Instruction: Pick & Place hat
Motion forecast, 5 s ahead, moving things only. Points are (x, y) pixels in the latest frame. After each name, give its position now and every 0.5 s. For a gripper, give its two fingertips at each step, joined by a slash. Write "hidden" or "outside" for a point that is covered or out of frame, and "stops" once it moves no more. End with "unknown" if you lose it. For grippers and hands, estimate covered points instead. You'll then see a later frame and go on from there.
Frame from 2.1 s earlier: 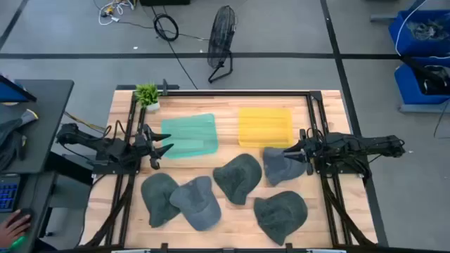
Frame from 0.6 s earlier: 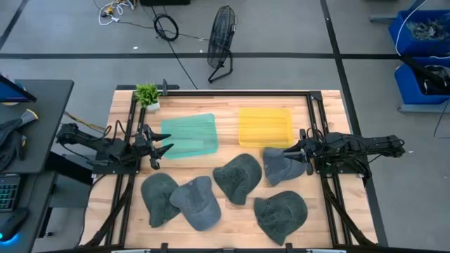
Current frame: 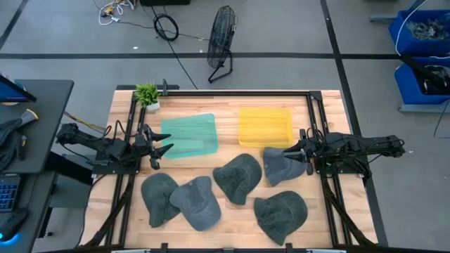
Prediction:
blue-gray cap: (284, 165) (284, 165) (284, 165) (284, 165) (284, 165) (284, 165) (284, 165) (284, 165) (283, 166) (281, 169) (271, 146)
robot's left gripper: (171, 135)/(173, 144) (171, 135)/(173, 144) (171, 135)/(173, 144) (170, 134)/(171, 140) (169, 132)/(171, 139) (166, 129)/(168, 139) (175, 132)/(178, 141) (175, 126)/(178, 136) stops
robot's right gripper: (284, 157)/(283, 152) (284, 157)/(283, 152) (284, 157)/(283, 152) (284, 157)/(283, 152) (284, 156)/(283, 152) (284, 145)/(284, 140) (284, 138)/(285, 131) (284, 148)/(288, 142) (284, 159)/(292, 155) (286, 166)/(287, 165) (279, 119)/(279, 119)

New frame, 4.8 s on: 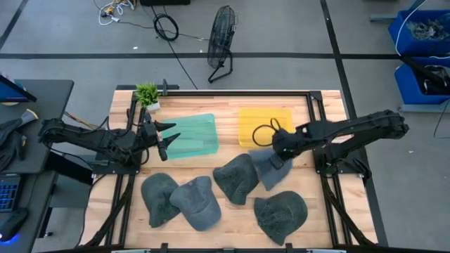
blue-gray cap: (271, 167) (270, 116) (269, 129) stops
blue-gray cap: (197, 203) (197, 203) (197, 203) (197, 203) (197, 203) (197, 202) (197, 201) (200, 201) (203, 189) (201, 183) (206, 176)
dark green cap: (162, 199) (162, 199) (162, 199) (162, 199) (162, 199) (162, 199) (162, 199) (166, 201) (177, 195) (166, 198) (167, 198)
robot's left gripper: (176, 124)/(180, 133) (176, 124)/(180, 133) (176, 124)/(180, 133) (176, 124)/(180, 133) (188, 147)/(188, 155) (186, 182)/(184, 189) (183, 195)/(181, 202) (184, 197)/(183, 198) (194, 181)/(194, 181) (187, 179)/(187, 181) (197, 168)/(198, 169)
robot's right gripper: (276, 155)/(276, 155) (278, 114)/(278, 113) (277, 127)/(277, 127) (275, 122)/(280, 120) (254, 116)/(259, 111) (253, 114)/(257, 110) (253, 114)/(257, 110) (252, 114)/(257, 110) (239, 123)/(241, 119) (239, 131)/(240, 126) (234, 147)/(233, 141)

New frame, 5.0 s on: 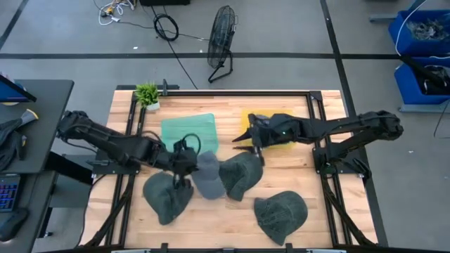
blue-gray cap: (206, 176) (221, 154) (221, 151) (226, 145) (244, 135) (272, 126) stops
robot's left gripper: (198, 167)/(198, 167) (209, 148)/(210, 149) (211, 143)/(211, 144) (207, 142)/(207, 146) (200, 129)/(202, 136) (189, 121)/(192, 128) (189, 117)/(192, 123) (188, 117)/(191, 123) (187, 119)/(190, 125) (173, 160)/(173, 166) (172, 181)/(173, 186)
robot's right gripper: (233, 149)/(232, 142) (225, 155)/(222, 141) (225, 157)/(222, 147) (225, 146)/(225, 145) (248, 134)/(248, 134) (281, 129)/(281, 129) (275, 138)/(274, 138) (276, 130)/(273, 128) (273, 126)/(271, 122) (248, 142)/(247, 137) (244, 144)/(244, 139)

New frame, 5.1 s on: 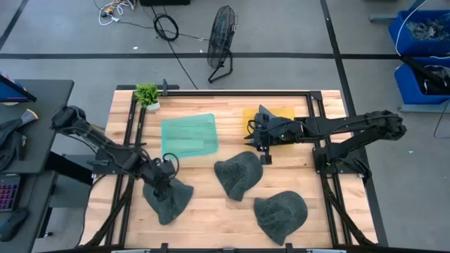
dark green cap: (167, 197) (167, 200) (171, 208) (179, 175) (187, 143) (189, 127) (188, 139) (188, 142) stops
teal plastic tray: (189, 136) (189, 136) (189, 136) (189, 136) (189, 136) (189, 137) (190, 142) (190, 145) stops
robot's left gripper: (170, 182)/(171, 187) (164, 187)/(166, 192) (170, 197)/(170, 197) (178, 167)/(178, 167) (194, 131)/(194, 131) (190, 129)/(190, 129) (192, 144)/(191, 145) (194, 144)/(193, 145) (196, 141)/(194, 144) (205, 134)/(202, 141) (202, 140)/(200, 146)
robot's right gripper: (245, 144)/(245, 139) (245, 144)/(245, 139) (245, 144)/(245, 139) (245, 144)/(245, 139) (245, 144)/(245, 139) (245, 144)/(245, 139) (245, 144)/(245, 139) (245, 144)/(245, 139) (245, 144)/(245, 139) (242, 156)/(243, 148) (241, 172)/(243, 165)

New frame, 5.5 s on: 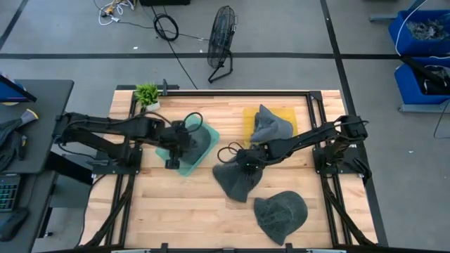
dark green cap: (188, 143) (188, 143) (188, 143) (188, 143) (188, 143) (188, 143) (197, 144) (198, 145) (201, 146) (203, 149) (204, 149)
dark green cap: (238, 176) (217, 165) (217, 150) (218, 149) (211, 147) (193, 141) (195, 142) (198, 143) (201, 144) (203, 147) (204, 150)
teal plastic tray: (188, 145) (188, 145) (188, 145) (188, 145) (188, 145) (187, 145) (196, 145) (198, 147) (200, 149) (203, 151) (204, 152)
robot's left gripper: (188, 146)/(187, 150) (207, 144)/(207, 149) (214, 140)/(212, 149) (218, 137)/(217, 144) (212, 135)/(211, 136) (186, 126)/(186, 126) (195, 136)/(195, 136) (198, 136)/(198, 136) (204, 140)/(204, 140) (205, 140)/(205, 141) (208, 144)/(208, 144)
robot's right gripper: (241, 170)/(242, 170) (224, 158)/(224, 157) (221, 143)/(221, 143) (219, 144)/(219, 144) (222, 142)/(223, 137) (228, 142)/(228, 134) (228, 142)/(228, 134) (227, 142)/(228, 134) (227, 142)/(228, 134) (225, 156)/(224, 148) (225, 157)/(225, 156)

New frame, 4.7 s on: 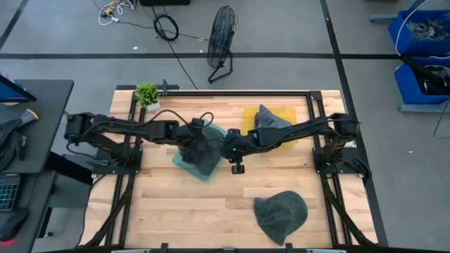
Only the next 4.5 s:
dark green cap: (281, 216) (281, 216) (281, 216) (281, 216) (281, 216) (281, 216) (283, 214) (278, 209) (275, 207) (272, 211)
robot's left gripper: (206, 142)/(205, 142) (212, 142)/(212, 143) (210, 142)/(210, 145) (205, 137)/(205, 144) (204, 131)/(205, 139) (204, 128)/(205, 135) (203, 122)/(205, 129) stops
robot's right gripper: (225, 158)/(224, 152) (223, 158)/(223, 158) (222, 158)/(222, 158) (231, 153)/(231, 153) (261, 171)/(263, 167) (271, 199)/(277, 194) (280, 208)/(285, 204) (275, 203)/(275, 202) (273, 202)/(276, 198) (269, 202)/(274, 196)

